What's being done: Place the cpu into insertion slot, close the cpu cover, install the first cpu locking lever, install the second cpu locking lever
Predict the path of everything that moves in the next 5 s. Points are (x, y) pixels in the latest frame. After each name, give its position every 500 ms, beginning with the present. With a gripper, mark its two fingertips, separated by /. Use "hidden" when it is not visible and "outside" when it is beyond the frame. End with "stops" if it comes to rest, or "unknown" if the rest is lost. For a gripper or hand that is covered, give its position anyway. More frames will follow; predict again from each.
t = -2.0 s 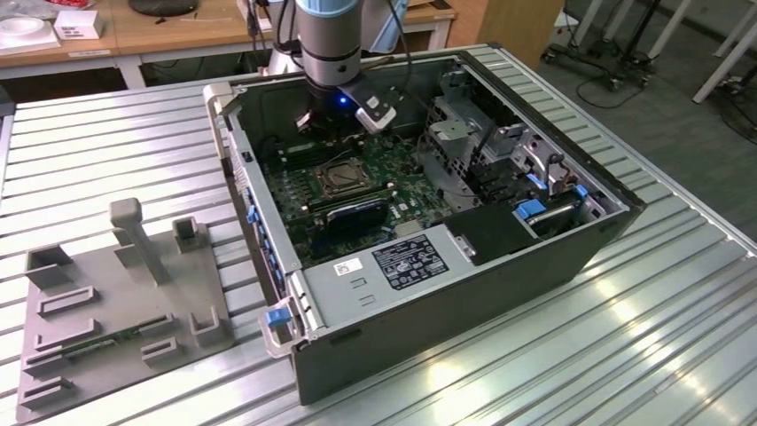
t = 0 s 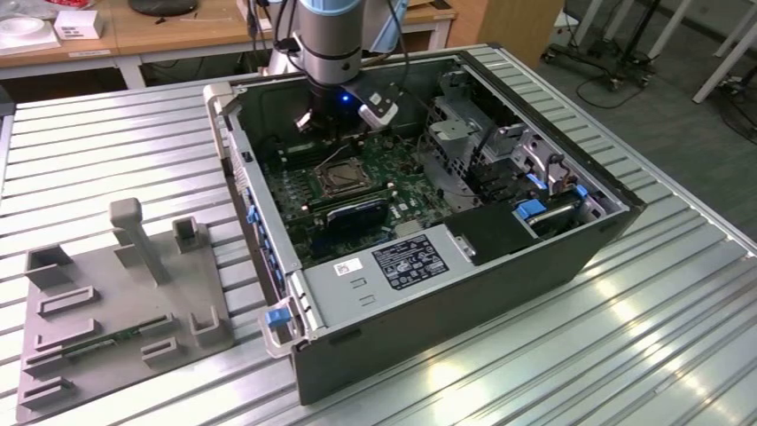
gripper: (336, 149)/(336, 149) (336, 144)/(336, 144) (336, 140)/(336, 140) (336, 136)/(336, 136) (336, 132)/(336, 132) (336, 130)/(336, 130) (335, 132)/(334, 132) (336, 137)/(336, 137) (337, 141)/(337, 141) stops

